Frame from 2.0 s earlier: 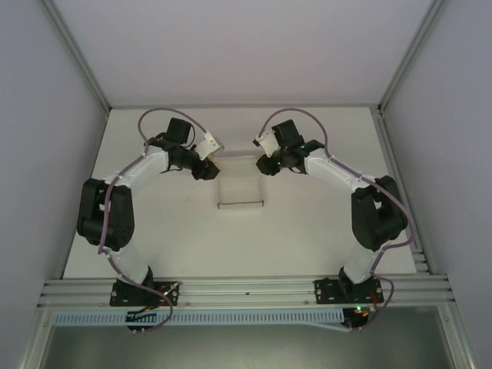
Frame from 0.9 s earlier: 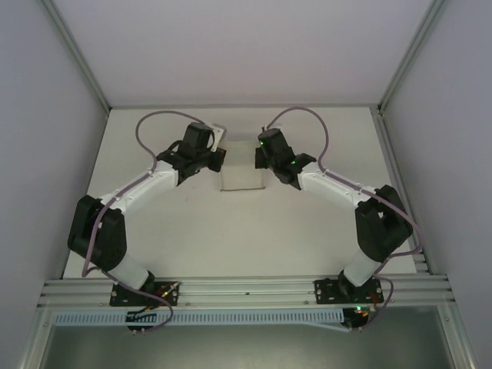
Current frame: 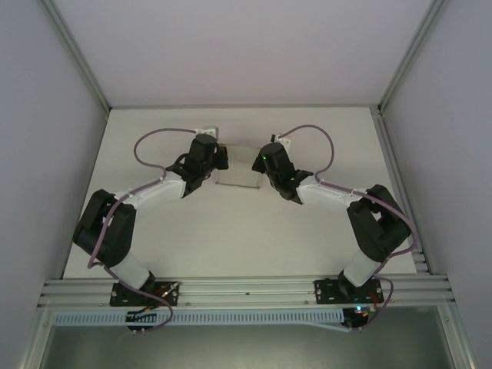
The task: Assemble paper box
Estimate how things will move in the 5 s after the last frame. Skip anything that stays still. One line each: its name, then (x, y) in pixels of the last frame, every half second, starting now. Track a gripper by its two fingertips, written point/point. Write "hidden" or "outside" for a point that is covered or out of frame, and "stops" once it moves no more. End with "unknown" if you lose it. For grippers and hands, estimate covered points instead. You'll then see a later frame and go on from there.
white paper box: (239, 165) (243, 174) (242, 183) (243, 189) (248, 189) stops
robot's left gripper: (223, 149)/(223, 149) (226, 160)/(226, 160) (224, 170)/(224, 170) (224, 186)/(227, 186) (207, 188)/(230, 192) (199, 180)/(224, 185) (194, 153)/(222, 153) (208, 163)/(232, 162) (219, 182)/(238, 183) (227, 187)/(236, 187) (231, 186)/(235, 186)
robot's right gripper: (262, 151)/(262, 151) (263, 158)/(263, 158) (262, 170)/(263, 170) (266, 186)/(267, 186) (267, 194)/(274, 193) (262, 192)/(289, 189) (271, 167)/(300, 166) (270, 166)/(297, 168) (263, 180)/(288, 182) (262, 185)/(279, 186) (262, 185)/(277, 187)

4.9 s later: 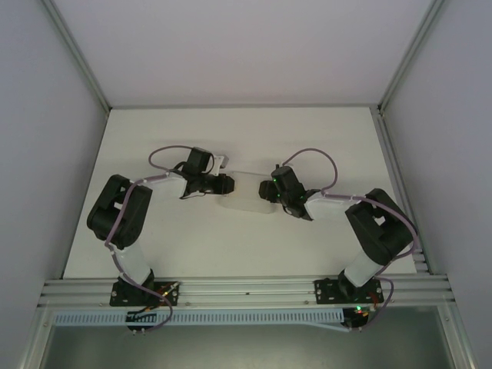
white paper box: (248, 192) (245, 192) (243, 194) (242, 194) (243, 192) (244, 190) (246, 183) (250, 182) stops
robot's left gripper: (231, 186)/(235, 186) (228, 186)/(230, 186) (225, 188)/(226, 187) (224, 187)/(224, 187) (223, 188)/(225, 187) (208, 162)/(224, 161) (225, 168)/(245, 189) (236, 184)/(252, 209) (234, 174)/(252, 195) (238, 179)/(249, 192) (241, 184)/(248, 194)
robot's right gripper: (263, 185)/(275, 186) (260, 176)/(282, 184) (253, 179)/(270, 189) (256, 184)/(271, 194) (253, 182)/(257, 187) (253, 182)/(259, 187) (253, 168)/(260, 174) (263, 170)/(268, 178) (261, 171)/(266, 180) (259, 171)/(264, 180) (258, 169)/(268, 185)

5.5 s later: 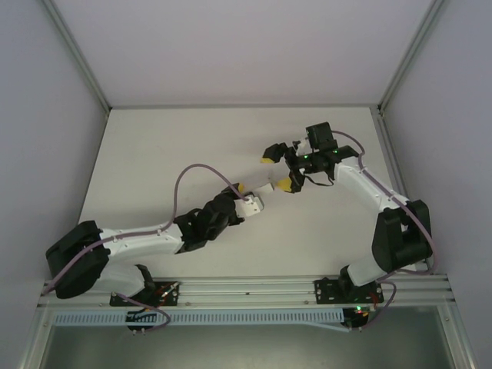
white paper box: (250, 187) (245, 189) (241, 192) (241, 197) (239, 200) stops
robot's left gripper: (243, 187)/(248, 197) (237, 187)/(242, 198) (232, 189)/(237, 199) (231, 196)/(235, 205) stops
robot's right gripper: (261, 160)/(275, 180) (268, 160)/(285, 176) (277, 158)/(298, 152) (263, 183)/(278, 164) (258, 185)/(270, 171) (257, 185)/(265, 175) (258, 179)/(258, 179) (258, 181)/(258, 181) (257, 182)/(257, 182) stops

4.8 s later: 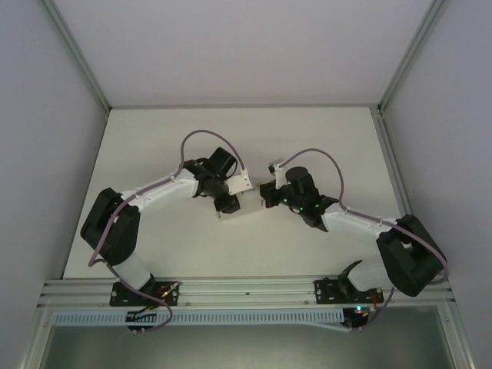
white paper box: (239, 201) (236, 200) (237, 199) (235, 199) (234, 200) (235, 201) (235, 204) (236, 208) (235, 210) stops
robot's left gripper: (233, 196)/(237, 205) (231, 182)/(242, 205) (214, 172)/(234, 191) (199, 182)/(214, 191) (204, 188)/(208, 190) (208, 192)/(208, 192) stops
robot's right gripper: (258, 185)/(258, 185) (257, 186)/(257, 186) (258, 186)/(258, 186) (253, 183)/(253, 183) (253, 183)/(253, 183) (253, 185)/(254, 185) (256, 189)/(256, 189) (257, 194)/(257, 194) (257, 195)/(257, 195) (255, 198)/(255, 198) (254, 199)/(254, 199)

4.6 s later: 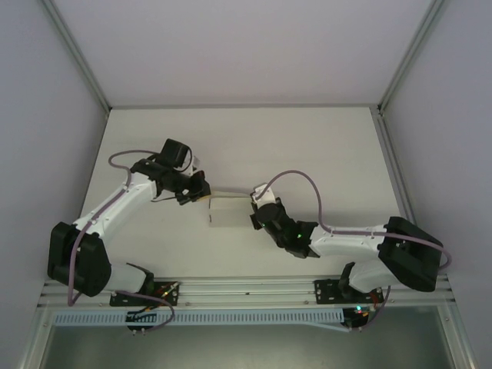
robot's left gripper: (210, 194)/(210, 194) (209, 196)/(209, 196) (213, 217)/(213, 217) (214, 220)/(214, 220) (216, 217)/(216, 217) (217, 216)/(217, 216) (217, 216)/(218, 216) (217, 215)/(221, 216) (203, 215)/(226, 218) (187, 204)/(213, 199) (201, 218)/(217, 212)
robot's right gripper: (254, 198)/(255, 198) (253, 199)/(253, 199) (256, 204)/(256, 204) (253, 211)/(260, 207) (253, 210)/(273, 201) (257, 181)/(284, 177) (260, 195)/(280, 195) (261, 198)/(276, 200) (259, 199)/(272, 200) stops

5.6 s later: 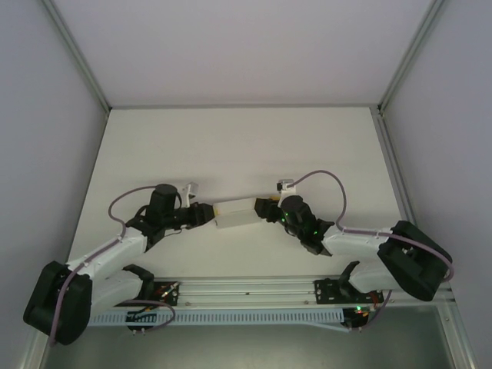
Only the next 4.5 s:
white paper box: (238, 212) (238, 210) (237, 210) (234, 210) (234, 210) (234, 210) (234, 209) (240, 198) (248, 183) (254, 174)
robot's left gripper: (214, 214)/(217, 213) (216, 210)/(219, 209) (212, 209)/(217, 207) (192, 185)/(216, 181) (166, 163)/(194, 156) (161, 166)/(188, 159) (159, 169)/(186, 162) (156, 167)/(183, 160) stops
robot's right gripper: (257, 199)/(268, 198) (258, 199)/(264, 197) (254, 200)/(266, 195) (246, 193)/(270, 184) (234, 206)/(243, 179) (233, 220)/(231, 194) (232, 217)/(231, 205) (235, 191)/(235, 180) (251, 171)/(251, 161) (251, 185)/(252, 163)

